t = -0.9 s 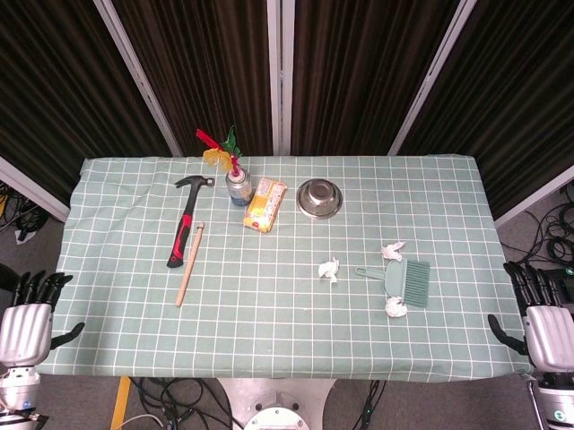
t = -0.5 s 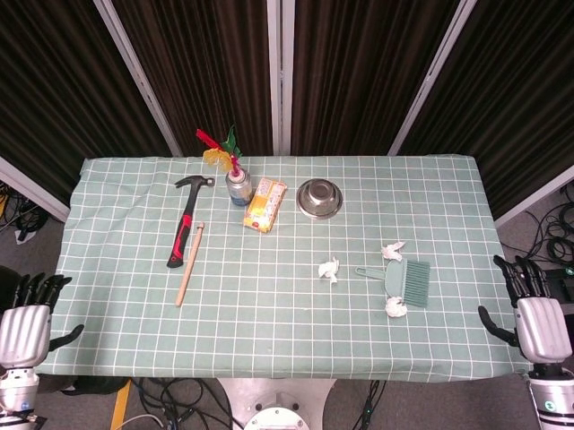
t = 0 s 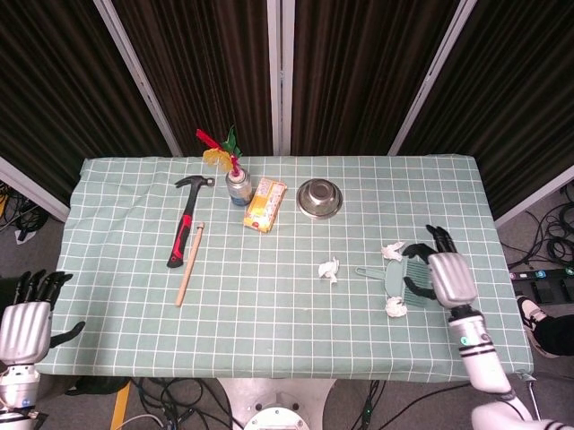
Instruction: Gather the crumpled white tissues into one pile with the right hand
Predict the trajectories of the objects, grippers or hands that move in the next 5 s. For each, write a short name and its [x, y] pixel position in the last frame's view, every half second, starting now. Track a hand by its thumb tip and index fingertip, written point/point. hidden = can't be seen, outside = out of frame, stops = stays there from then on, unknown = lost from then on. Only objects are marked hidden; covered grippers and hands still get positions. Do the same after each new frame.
green hand brush: [401, 281] [401, 281] [401, 281] [401, 281] [406, 272] [413, 254] [387, 245] [343, 255] [345, 252] [388, 280] [394, 297]
crumpled white tissue: [329, 270] [329, 270] [329, 270] [329, 270] [329, 270] [329, 270] [329, 270] [329, 270] [317, 273] stops
crumpled white tissue: [393, 251] hidden [393, 251] [393, 251] hidden [395, 253] hidden hidden [333, 266] stops
left robot hand: [84, 322]/[72, 275] [82, 326]/[69, 279] [82, 327]/[69, 279] [81, 328]/[68, 280] [79, 327]/[65, 280] [77, 328]/[63, 280] [75, 327]/[62, 279] [75, 329]/[62, 281] [75, 330]/[60, 282] [81, 328]/[68, 280] [85, 328]/[72, 280]
right robot hand: [404, 279]/[404, 254] [374, 273]/[370, 255] [371, 279]/[367, 262] [370, 279]/[363, 265] [377, 270]/[372, 256] [388, 246]/[385, 232] [366, 242]/[361, 228] [326, 253]/[320, 239] [328, 253]/[322, 239] [373, 278]/[370, 264] [377, 292]/[376, 278]

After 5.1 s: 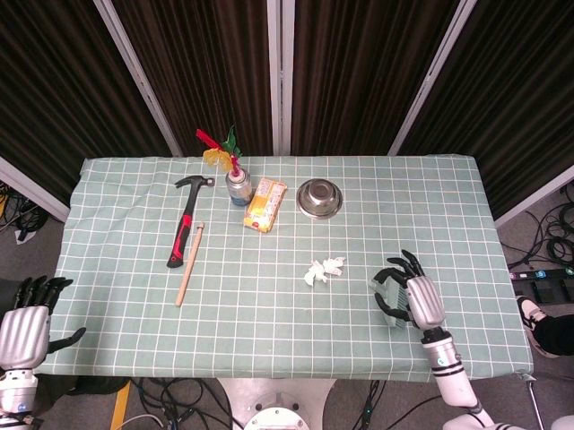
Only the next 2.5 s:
green hand brush: [393, 299] [350, 285] [330, 276] [351, 273] [399, 268] [393, 273]
right robot hand: [376, 294]/[375, 280] [334, 281]/[333, 266] [315, 273]/[312, 259] [333, 271]/[329, 258] [378, 264]/[371, 249] [378, 262]/[365, 242]

